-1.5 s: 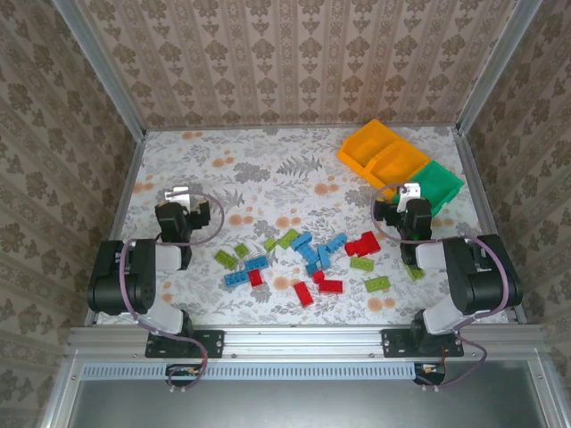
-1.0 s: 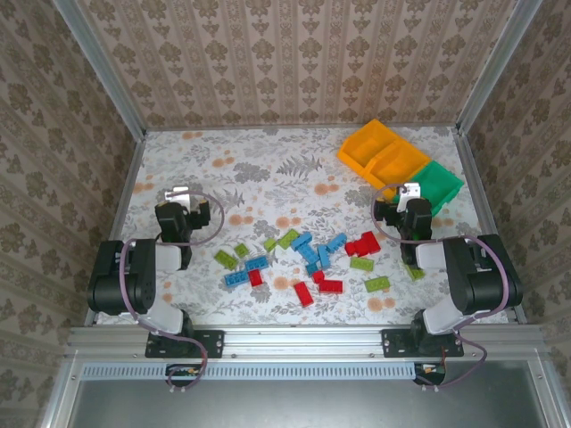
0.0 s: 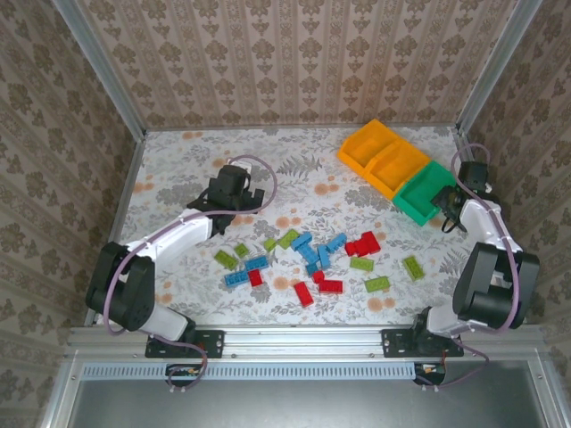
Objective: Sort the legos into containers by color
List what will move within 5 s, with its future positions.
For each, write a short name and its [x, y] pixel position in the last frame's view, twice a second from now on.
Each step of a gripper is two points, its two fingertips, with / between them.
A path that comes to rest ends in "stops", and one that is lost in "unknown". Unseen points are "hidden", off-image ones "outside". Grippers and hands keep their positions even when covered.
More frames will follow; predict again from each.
orange and green three-compartment bin: [400, 170] [385, 170] [369, 169] [339, 178] [321, 183] stops
robot's left gripper: [223, 185]/[254, 193] [215, 194]/[247, 200] [184, 206]/[217, 203] [183, 234]/[214, 225] [212, 238]/[244, 234] [250, 231]/[271, 236] [263, 236]/[278, 242] [269, 241]/[276, 244] [266, 234]/[271, 236] [270, 179]/[276, 181] [276, 179]/[282, 181]
robot's right gripper: [442, 202]/[460, 218] [427, 204]/[442, 216] [419, 197]/[421, 198] [385, 191]/[388, 192] [378, 190]/[381, 190] [377, 187]/[389, 187] [383, 191]/[398, 193] [408, 210]/[430, 221] [405, 247]/[429, 264] [402, 260]/[426, 278] [403, 259]/[424, 277]

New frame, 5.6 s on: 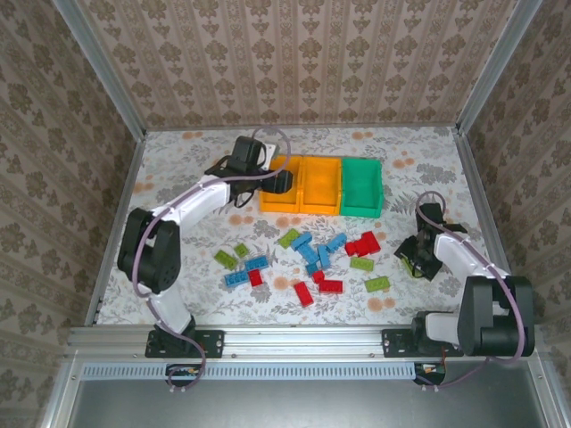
long green brick: [412, 266] [342, 213] [296, 181] [286, 179] [283, 178] [285, 197] stops
long green brick: [226, 259] [226, 259] [226, 259] [226, 259] [226, 259] [226, 259] [226, 259] [226, 259] [227, 245] [228, 226] [239, 197]
robot's left gripper: [266, 177]/[288, 181] [208, 213]/[237, 207] [192, 254]/[221, 240] [198, 270]/[222, 250] [206, 269]/[227, 249] [207, 269]/[225, 251] [208, 268]/[226, 250] [212, 266]/[229, 250] [216, 262]/[226, 252] [220, 240]/[227, 233] [230, 188]/[238, 182]
robot's right gripper: [403, 258]/[421, 271] [328, 188]/[347, 194] [281, 176]/[298, 181] [272, 170]/[290, 178] [270, 169]/[290, 178] [269, 168]/[292, 178] [283, 179]/[308, 187] [323, 188]/[351, 195] [367, 206]/[395, 218] [372, 227]/[401, 237] [372, 231]/[400, 242]

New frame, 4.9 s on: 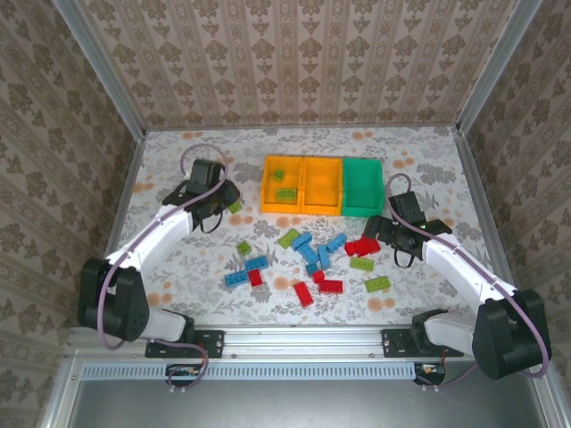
long green brick: [231, 203] [269, 169] [287, 185] stops
long green brick: [377, 284] [377, 284] [377, 284] [377, 284] [379, 289] [366, 266] [319, 193] [283, 175] [277, 185] stops
robot's left gripper: [224, 199]/[232, 193] [264, 162]/[272, 159] [272, 162]/[288, 158] [262, 160]/[289, 158] [240, 179]/[270, 177] [221, 192]/[251, 189] [215, 222]/[246, 219] [224, 244]/[254, 240] [230, 251]/[256, 244] [237, 251]/[253, 246] [244, 243]/[253, 241]
robot's right gripper: [372, 230]/[400, 240] [367, 240]/[394, 250] [373, 264]/[398, 276] [371, 274]/[392, 290] [374, 279]/[390, 291] [368, 257]/[376, 263] [306, 172]/[315, 175] [279, 167]/[288, 168] [271, 167]/[291, 173] [286, 164]/[310, 169] [333, 193]/[362, 196]

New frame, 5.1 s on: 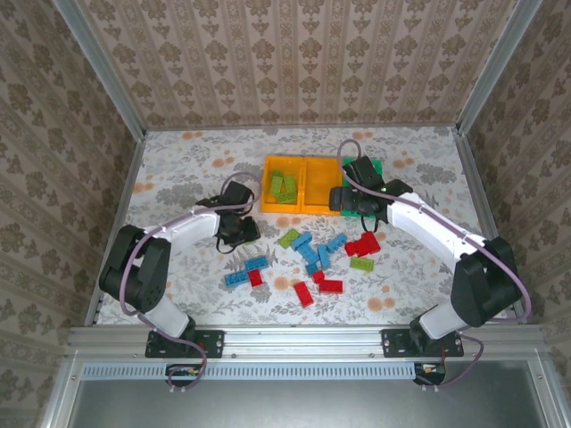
small green brick: [244, 239] hidden hidden [280, 190] stops
short red brick: [360, 247] [360, 247] [360, 247] [361, 246] [361, 240] [363, 238] [364, 239] [364, 239] [370, 230] [378, 215] hidden
robot's left gripper: [245, 240]/[254, 237] [256, 180]/[264, 178] [261, 177]/[271, 175] [261, 179]/[279, 177] [258, 184]/[279, 182] [253, 195]/[274, 193] [249, 204]/[271, 202] [243, 207]/[266, 205] [233, 213]/[256, 210] [229, 235]/[252, 231] [235, 240]/[259, 237]
robot's right gripper: [338, 200]/[367, 202] [358, 237]/[383, 241] [361, 243]/[383, 247] [362, 240]/[382, 245] [362, 231]/[380, 235] [367, 232]/[385, 236] [357, 236]/[375, 238] [357, 236]/[367, 236] [358, 223]/[366, 223] [358, 191]/[365, 192] [375, 197]/[399, 204]

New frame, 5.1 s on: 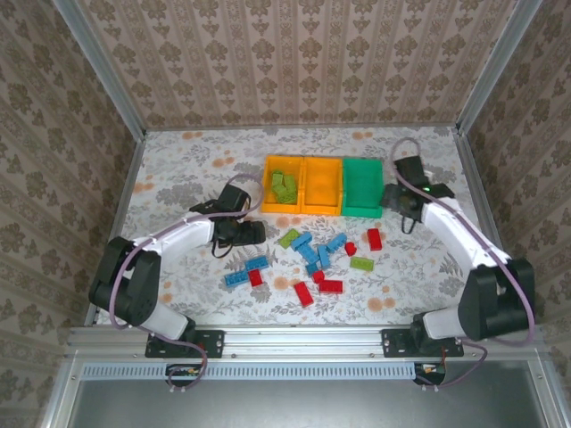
robot's left gripper: [235, 241]/[259, 238] [238, 237]/[262, 235] [242, 237]/[266, 235] [243, 236]/[267, 235] [243, 236]/[267, 235] [241, 237]/[266, 235] [235, 247]/[259, 243] [230, 258]/[256, 251] [241, 261]/[270, 253] [243, 265]/[272, 257] [243, 265]/[271, 259]
robot's right gripper: [390, 199]/[416, 209] [457, 235]/[478, 262] [466, 252]/[484, 279] [457, 257]/[475, 275] [461, 255]/[472, 264] [401, 196]/[412, 202] [364, 184]/[376, 188] [352, 181]/[373, 188] [351, 181]/[374, 188] [353, 179]/[377, 186] [359, 185]/[385, 192]

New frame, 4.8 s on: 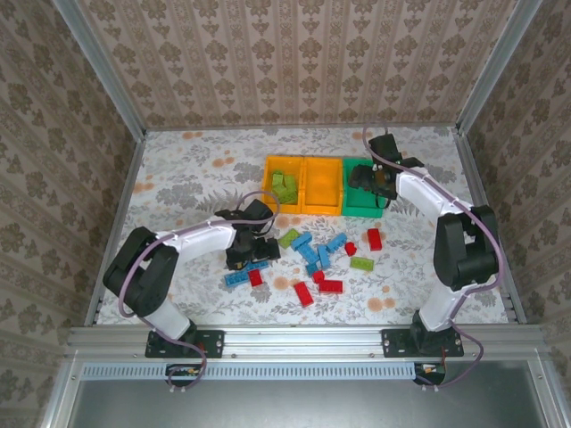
long red brick: [374, 239] [374, 239] [374, 239] [374, 239] [375, 237] [375, 225] [369, 198] [361, 195] stops
long blue brick: [256, 264] [256, 264] [260, 249] [278, 194] [307, 177] [319, 189] [322, 198] stops
robot's left gripper: [243, 265]/[272, 258] [243, 265]/[266, 260] [248, 255]/[269, 251] [271, 181]/[293, 180] [299, 175]/[318, 176] [304, 174]/[324, 174] [303, 174]/[330, 173] [263, 208]/[293, 208] [245, 255]/[277, 253] [245, 278]/[273, 272] [249, 278]/[271, 273]
robot's right gripper: [357, 182]/[382, 189] [363, 183]/[389, 190] [367, 202]/[393, 206] [368, 227]/[393, 231] [367, 239]/[387, 243] [373, 238]/[381, 239] [365, 195]/[373, 197] [356, 187]/[372, 189] [351, 180]/[375, 184] [352, 181]/[377, 185] [355, 183]/[381, 187]

